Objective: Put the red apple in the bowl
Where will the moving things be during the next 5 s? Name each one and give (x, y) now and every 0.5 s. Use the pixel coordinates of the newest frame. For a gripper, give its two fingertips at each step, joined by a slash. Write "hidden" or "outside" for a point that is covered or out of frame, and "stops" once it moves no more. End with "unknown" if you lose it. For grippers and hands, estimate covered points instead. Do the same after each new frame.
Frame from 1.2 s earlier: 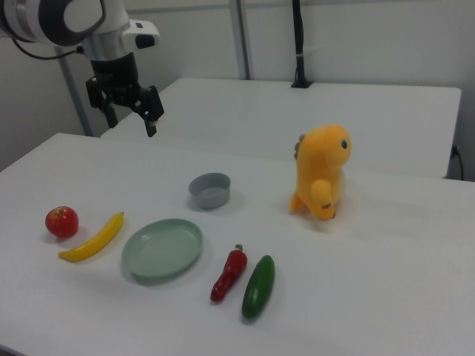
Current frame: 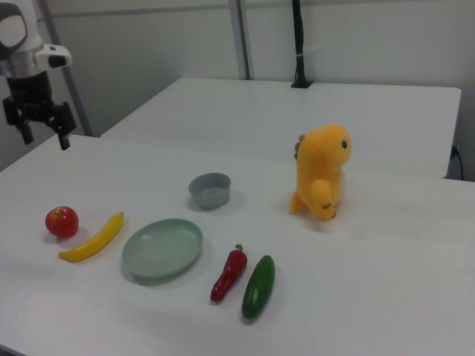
red apple: (62, 222) (62, 222) (62, 222) (62, 222) (63, 222) (65, 222) (72, 210) (83, 185) (114, 165) (153, 149) (177, 156)
gripper: (67, 148)/(33, 143) (56, 187)/(24, 182) (68, 206)/(38, 201) (68, 205)/(38, 200) (64, 215)/(35, 210) (79, 221)/(51, 219) (80, 223)/(56, 222) (94, 196)/(70, 194) (128, 158)/(102, 156) (168, 151)/(143, 151) (194, 155)/(170, 155)

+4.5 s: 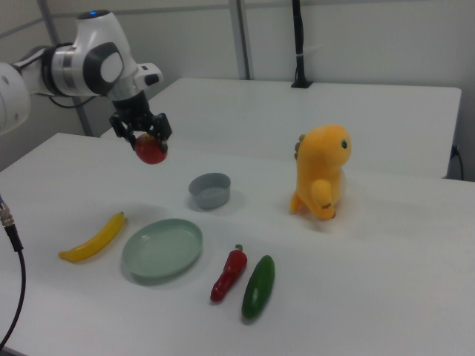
red apple: (151, 148) (175, 155) (199, 162) (206, 170) (206, 178) (207, 185) stops
gripper: (165, 151)/(139, 150) (192, 155)/(167, 155) (217, 163)/(193, 162) (219, 176)/(196, 175) (220, 180)/(196, 179) (221, 178)/(194, 176) (215, 150)/(187, 149) (190, 122)/(159, 120) (157, 116)/(125, 108) (133, 132)/(102, 122) (147, 141)/(114, 133)

